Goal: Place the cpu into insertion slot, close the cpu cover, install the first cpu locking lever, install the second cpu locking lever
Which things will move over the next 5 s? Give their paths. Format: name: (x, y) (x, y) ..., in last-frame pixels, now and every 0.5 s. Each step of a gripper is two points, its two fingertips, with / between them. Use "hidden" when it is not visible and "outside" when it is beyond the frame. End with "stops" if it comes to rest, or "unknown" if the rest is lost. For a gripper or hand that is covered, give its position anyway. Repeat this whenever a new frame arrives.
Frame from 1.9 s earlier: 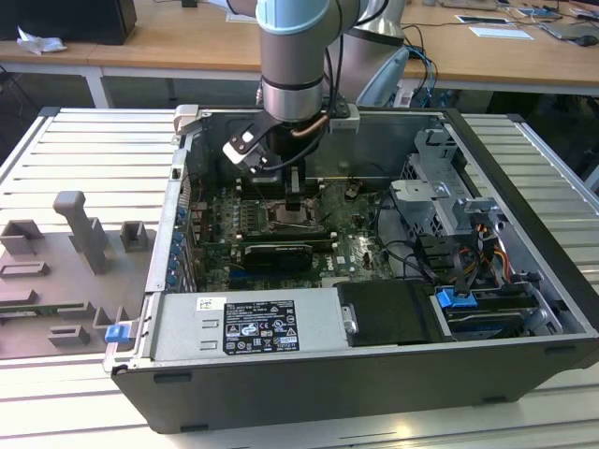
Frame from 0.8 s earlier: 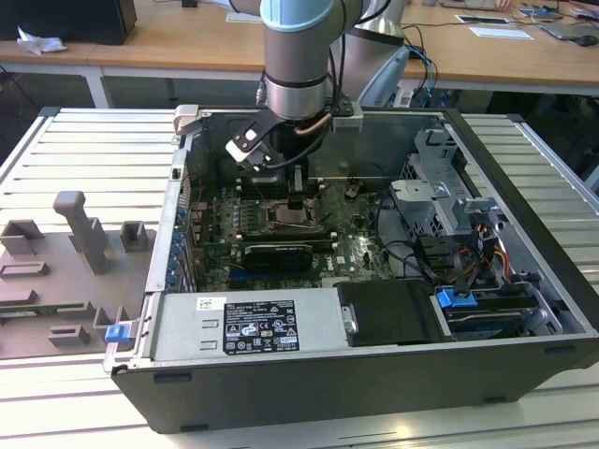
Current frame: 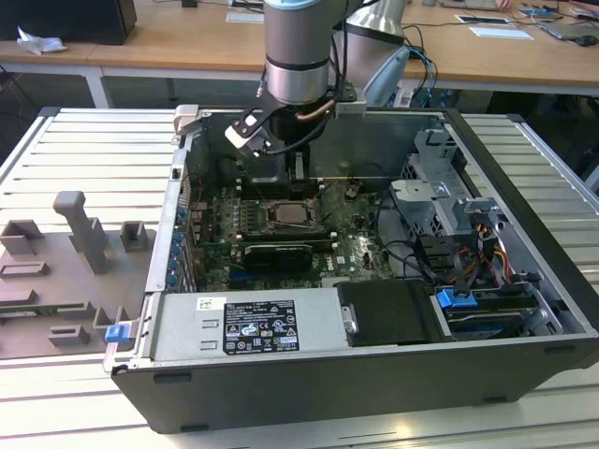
gripper: (296, 199)/(296, 198) (297, 187)/(297, 187) (299, 180)/(299, 180) (304, 180)/(304, 180) (308, 180)/(308, 180) (313, 180)/(313, 180) (320, 180)/(320, 180) (329, 180)/(329, 180) (333, 182)/(333, 182) (340, 186)/(340, 185) (350, 189)/(350, 189)

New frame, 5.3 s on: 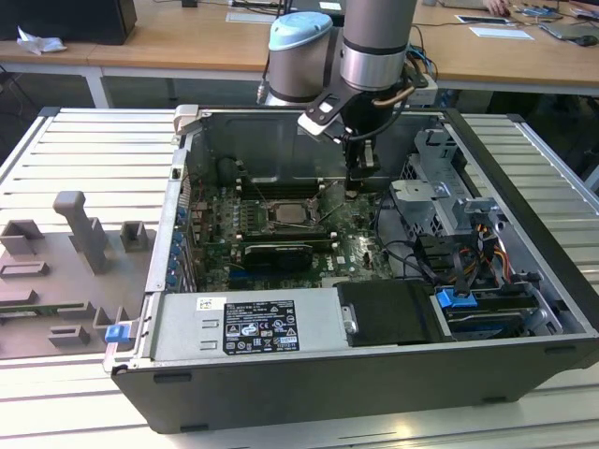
gripper: (352, 191)/(352, 190) (350, 195)/(350, 194) (345, 195)/(345, 195) (344, 195)/(344, 195) (342, 195)/(342, 195) (341, 195)/(341, 195) stops

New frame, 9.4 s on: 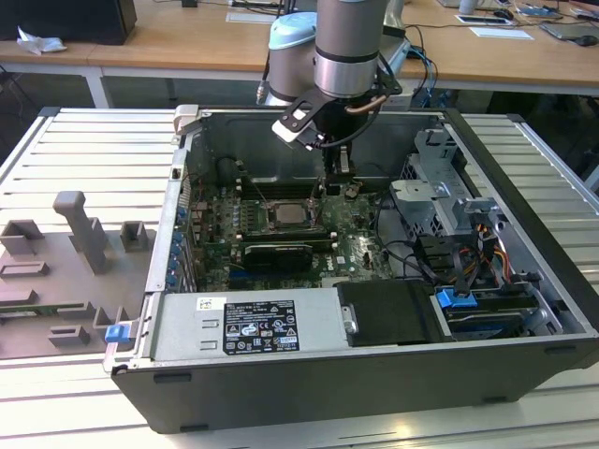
metal CPU socket cover: (317, 198) (317, 198) (316, 198) (316, 198) (316, 198) (315, 198) (304, 204) (292, 211) stops
gripper: (332, 195)/(332, 195) (331, 195)/(331, 195) (330, 195)/(330, 195) (330, 195)/(330, 195) (329, 195)/(329, 195) (327, 195)/(327, 195) (325, 195)/(325, 195) (324, 195)/(324, 195) (320, 196)/(320, 195) (313, 196)/(313, 196) (305, 198)/(305, 198)

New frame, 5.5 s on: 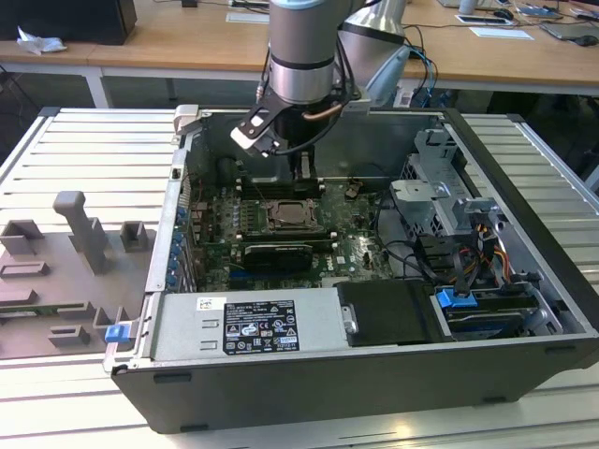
gripper: (298, 200)/(298, 200) (295, 201)/(294, 200) (293, 201)/(293, 200) (292, 201)/(292, 200) (292, 200)/(292, 199) (293, 199)/(292, 199) (293, 192)/(293, 192) (294, 184)/(294, 184) (294, 179)/(294, 178) (294, 174)/(294, 174) (294, 174)/(294, 174)

